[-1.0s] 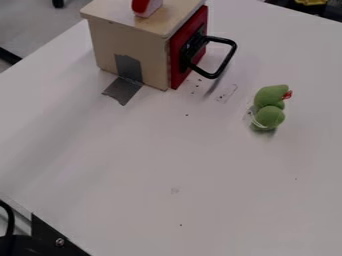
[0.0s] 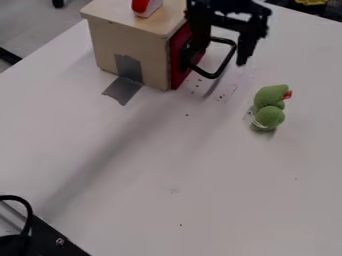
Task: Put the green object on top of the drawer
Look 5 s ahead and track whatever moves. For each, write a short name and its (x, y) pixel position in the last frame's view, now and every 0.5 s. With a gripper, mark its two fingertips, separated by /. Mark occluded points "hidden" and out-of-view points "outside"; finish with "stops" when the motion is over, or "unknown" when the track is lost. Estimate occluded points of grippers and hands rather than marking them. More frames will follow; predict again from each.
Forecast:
green plush toy: (270, 107) (270, 107) (270, 107) (272, 107) (279, 109) (289, 43) hidden hidden hidden hidden (108, 2)
black robot gripper: (198, 53)/(240, 65) (229, 90)/(270, 104) (247, 111)/(288, 126) (258, 111)/(294, 124) (266, 116)/(289, 125) (275, 52)/(299, 60) outside outside outside outside outside

